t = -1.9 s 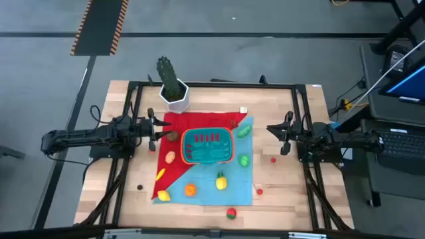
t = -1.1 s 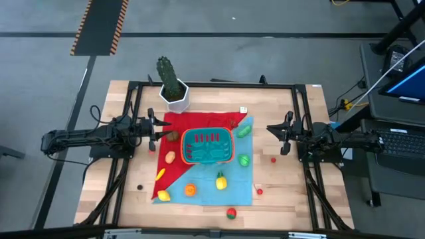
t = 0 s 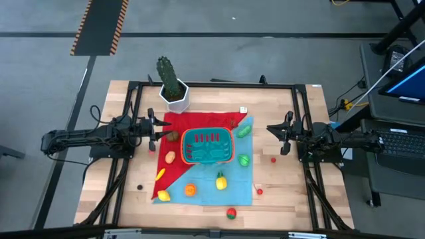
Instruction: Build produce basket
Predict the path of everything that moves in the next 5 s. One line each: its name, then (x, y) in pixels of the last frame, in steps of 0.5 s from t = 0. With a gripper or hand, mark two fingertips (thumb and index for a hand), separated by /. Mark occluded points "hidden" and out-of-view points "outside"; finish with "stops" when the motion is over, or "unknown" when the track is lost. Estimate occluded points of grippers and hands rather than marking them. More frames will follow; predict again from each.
robot's left gripper: (172, 125)/(172, 131) (172, 125)/(172, 131) (172, 125)/(172, 131) (172, 125)/(172, 131) (172, 125)/(172, 131) (172, 125)/(172, 131) (171, 136)/(171, 136) stops
robot's right gripper: (267, 128)/(267, 126) (267, 128)/(267, 126) (267, 128)/(268, 126) (267, 128)/(268, 126) (267, 128)/(268, 126) (267, 130)/(268, 128) (268, 129)/(269, 127) (263, 132)/(264, 126) (271, 137)/(272, 132) (274, 147)/(276, 143) (274, 153)/(277, 149)

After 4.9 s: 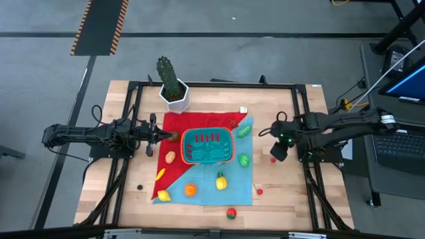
small red cherry: (273, 160) hidden hidden hidden hidden hidden (266, 159) hidden hidden (257, 162) hidden
robot's right gripper: (274, 151)/(277, 148) (275, 159)/(277, 155) (275, 162)/(277, 158) (273, 164)/(275, 160) (271, 162)/(274, 158) (268, 162)/(271, 158) (269, 161)/(271, 157) (266, 163)/(267, 158) (261, 164)/(262, 159) (259, 164)/(259, 159) (257, 163)/(257, 158)

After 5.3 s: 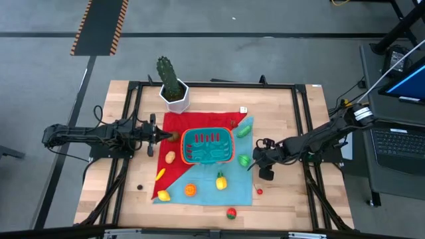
small red cherry: hidden hidden hidden (258, 149) (257, 149) (256, 139) (246, 135) (234, 134) (227, 134) (222, 136) (222, 136)
robot's right gripper: (257, 164)/(258, 159) (257, 164)/(257, 160) (257, 163)/(257, 160) (257, 149)/(258, 146) (255, 152)/(254, 147) (253, 140)/(254, 136) (249, 137)/(249, 133) (234, 136)/(234, 132) (218, 137)/(218, 133) (218, 139)/(218, 135) (221, 139)/(220, 135)

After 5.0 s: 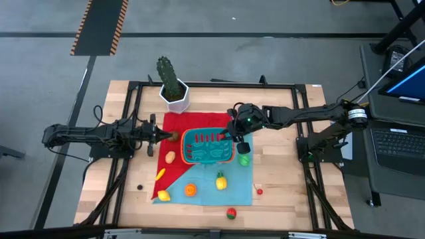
small red cherry: (222, 136) (220, 139) (215, 140) hidden hidden (199, 144) (195, 149) stops
robot's right gripper: (221, 139)/(220, 135) (219, 143)/(218, 139) (215, 144)/(214, 140) (217, 144)/(216, 141) (216, 145)/(214, 139) (215, 142)/(214, 138) (218, 139)/(217, 135) (229, 131)/(228, 127) (238, 134)/(237, 130) stops

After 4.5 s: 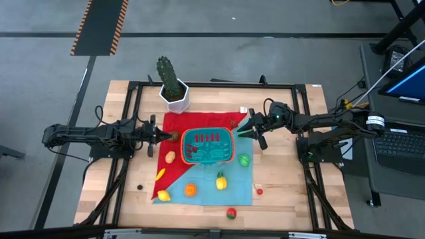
green toy cucumber: (244, 131) (244, 131) (244, 131) (244, 131) (244, 131) (244, 131) (244, 131) (244, 131) (242, 129) (239, 125) (239, 115)
robot's right gripper: (239, 136)/(237, 132) (238, 133)/(237, 128) (242, 132)/(241, 123) (248, 133)/(247, 124) (246, 133)/(244, 125) (245, 134)/(244, 127) (246, 135)/(244, 128) (246, 137)/(245, 129) (245, 135)/(244, 130) (241, 129)/(240, 124) (240, 119)/(241, 114)

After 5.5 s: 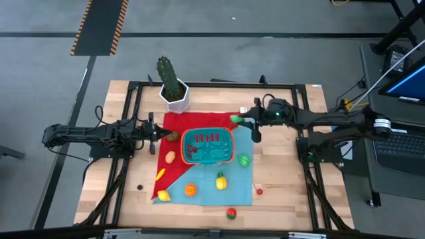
green toy cucumber: (237, 119) (239, 128) (239, 126) (238, 123) (232, 129) (219, 133) (213, 139) (209, 142) (206, 145) stops
human hand: outside outside outside outside outside outside outside (37, 66)/(44, 64) (48, 29)/(54, 28) outside outside
robot's left gripper: (172, 132)/(172, 133) (172, 132)/(172, 133) (172, 132)/(172, 133) (172, 134)/(172, 134) (171, 142)/(171, 142) stops
robot's right gripper: (237, 122)/(238, 117) (240, 133)/(239, 128) (239, 126)/(239, 121) (238, 127)/(238, 121) (232, 134)/(231, 128) (220, 137)/(219, 131) (214, 141)/(213, 135) (209, 145)/(208, 139) (208, 148)/(207, 141) (208, 148)/(207, 140) (220, 136)/(219, 129)

